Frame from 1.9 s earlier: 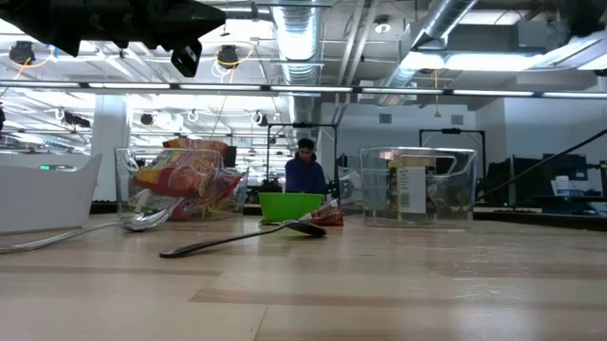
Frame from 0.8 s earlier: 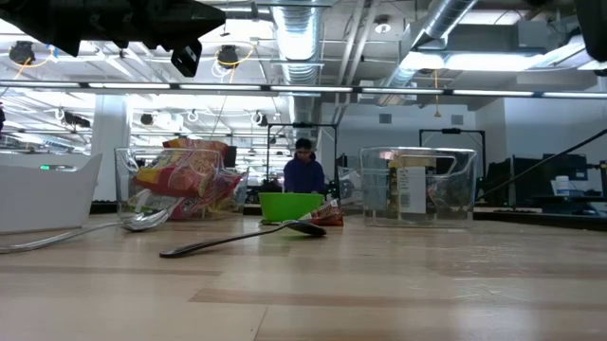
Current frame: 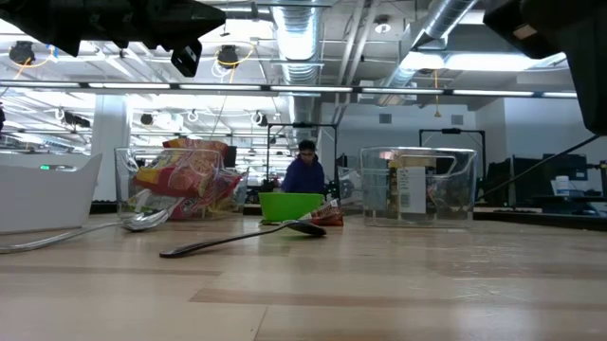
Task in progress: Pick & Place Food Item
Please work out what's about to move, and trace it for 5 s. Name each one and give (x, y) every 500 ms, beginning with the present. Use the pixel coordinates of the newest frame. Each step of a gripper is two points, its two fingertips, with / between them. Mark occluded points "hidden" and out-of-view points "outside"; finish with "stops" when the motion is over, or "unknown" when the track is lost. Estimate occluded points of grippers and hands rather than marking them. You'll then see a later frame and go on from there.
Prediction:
yellow-labeled spice bottle: hidden hidden hidden hidden hidden hidden hidden hidden (594, 24) (453, 43) (377, 55)
robot's right gripper: outside/(605, 121) outside outside outside outside outside outside outside outside (452, 25)/(422, 41) (368, 48)/(362, 54)

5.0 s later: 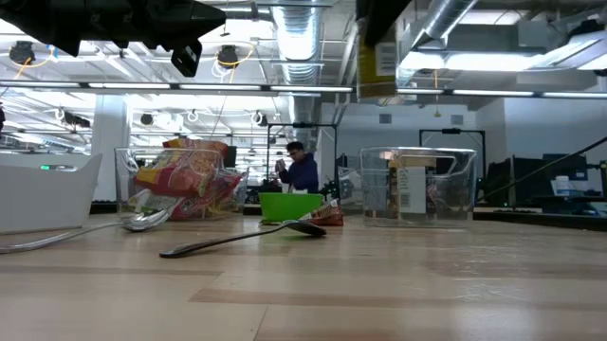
yellow-labeled spice bottle: (377, 55) (374, 81) (367, 96) (367, 127) (371, 160) (376, 182) (376, 187) (375, 189) (374, 189) stops
robot's right gripper: (368, 48)/(362, 54) (366, 77)/(364, 81) (356, 92)/(355, 98) (359, 117)/(359, 123) (361, 157)/(361, 160) (362, 179)/(362, 181) (362, 185)/(362, 186) (362, 184)/(360, 186) (361, 183)/(358, 185) (359, 183)/(357, 185) (356, 178)/(354, 179)

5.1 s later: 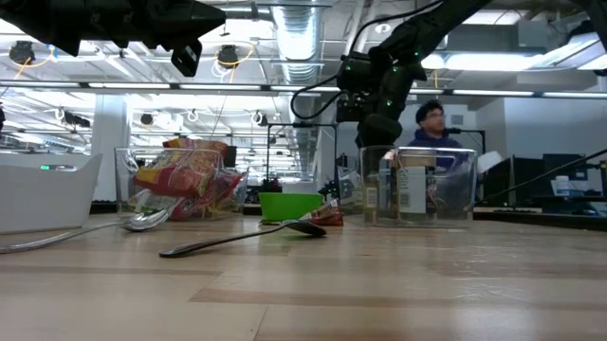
robot's right gripper: (358, 179)/(356, 179) (359, 180)/(356, 179) (360, 157)/(358, 158) (350, 103)/(348, 110) (345, 77)/(339, 91) (380, 66)/(369, 91) (474, 49)/(448, 85) outside/(559, 92) outside outside outside

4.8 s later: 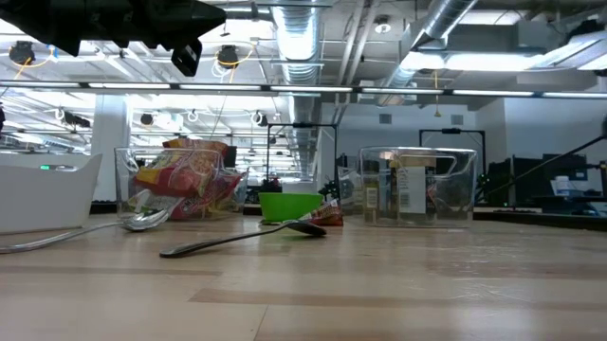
robot's right gripper: outside outside outside outside outside outside outside outside outside (586, 138)/(584, 137) (390, 37)/(390, 36)

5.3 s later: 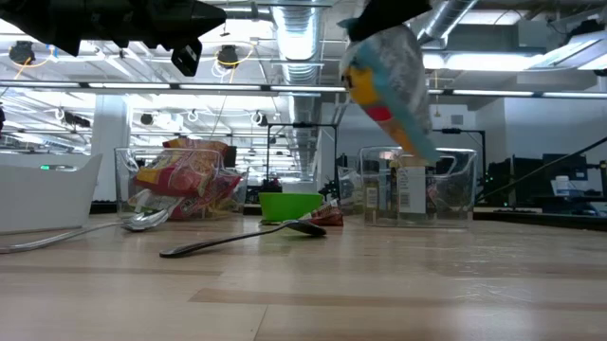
blue and yellow ramen packet: (389, 85) (355, 103) (330, 110) (313, 107) (314, 90) (312, 83) (306, 63) (298, 39) (290, 14) stops
robot's left gripper: (224, 16)/(224, 16) (224, 16)/(224, 16) (224, 16)/(224, 16) (224, 16)/(224, 16) (224, 16)/(224, 16) (224, 16)/(224, 16) (227, 7)/(227, 7) (216, 13)/(216, 13) (223, 14)/(223, 14) (238, 34)/(238, 34) (239, 24)/(239, 24)
robot's right gripper: (353, 38)/(353, 38) (334, 72)/(335, 71) (298, 69)/(298, 69) (282, 82)/(282, 82) (279, 40)/(279, 40) (275, 22)/(274, 23) (263, 20)/(263, 21) outside outside outside outside

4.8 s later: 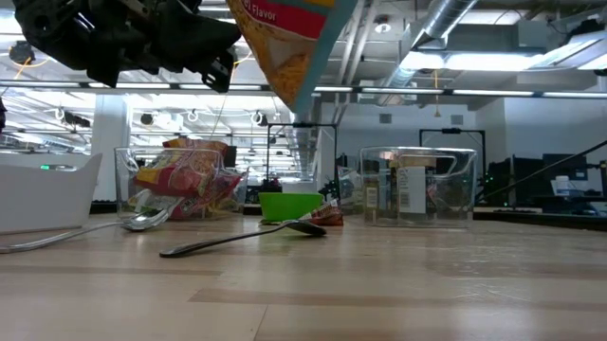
blue and yellow ramen packet: (290, 15) (290, 16) (292, 15) (293, 13) (294, 9) (296, 9) (301, 8) (304, 9) (302, 16) (289, 38) (276, 59)
robot's left gripper: (238, 31)/(238, 31) (239, 22)/(239, 22) (237, 29)/(235, 27) (233, 17)/outside (240, 4)/outside (264, 0)/outside (267, 6)/outside outside outside stops

